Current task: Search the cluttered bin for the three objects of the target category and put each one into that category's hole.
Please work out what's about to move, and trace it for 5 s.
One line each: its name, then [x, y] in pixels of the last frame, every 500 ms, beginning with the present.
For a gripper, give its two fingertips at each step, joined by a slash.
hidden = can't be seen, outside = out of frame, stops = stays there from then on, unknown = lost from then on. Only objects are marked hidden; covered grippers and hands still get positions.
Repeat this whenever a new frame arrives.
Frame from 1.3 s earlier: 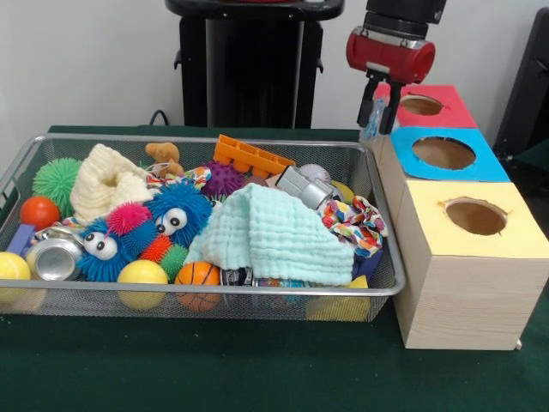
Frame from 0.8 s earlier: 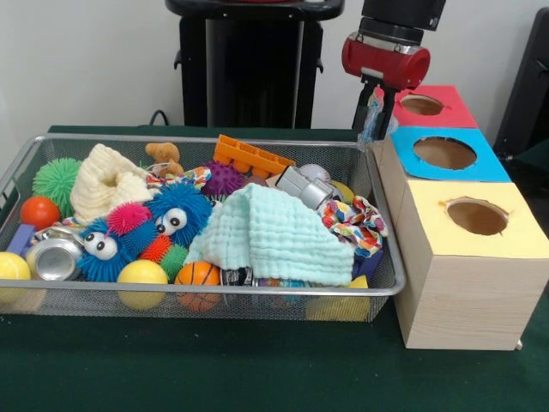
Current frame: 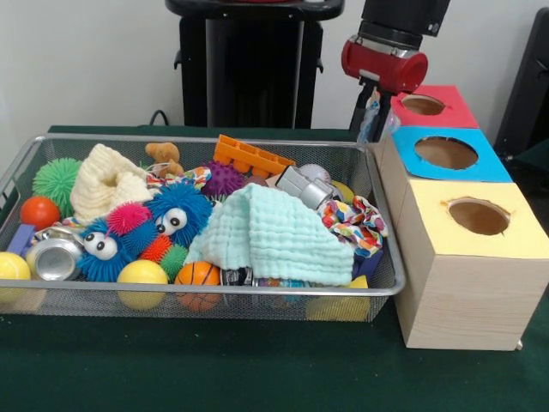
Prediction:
crushed clear plastic bottle: [377, 121] [380, 96] [374, 72] [372, 74] [376, 88] [393, 108] [429, 127] [447, 143] [448, 146] [447, 146] [443, 150]
gripper: [363, 135]/[355, 131] [370, 104]/[362, 101] [353, 81]/[346, 77] [355, 82]/[346, 78] [357, 98]/[348, 95] [365, 118]/[356, 113] [412, 138]/[402, 134] [434, 155]/[426, 151] [420, 169]/[415, 167] [419, 169]/[414, 167] [424, 170]/[415, 166]

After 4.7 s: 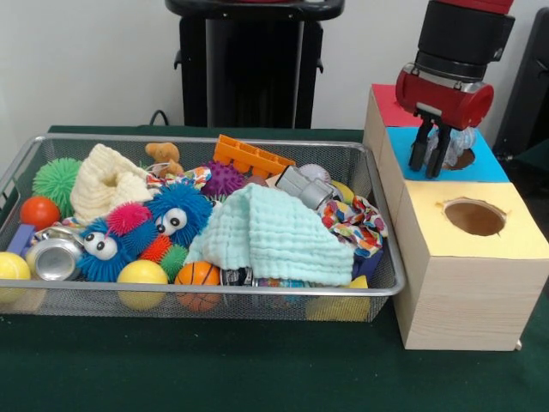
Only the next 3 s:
gripper: [421, 169]/[416, 167] [437, 177]/[408, 166] [436, 177]/[408, 166] [429, 178]/[401, 167] [375, 187]/[350, 174] [339, 189]/[315, 176] [322, 194]/[298, 181]

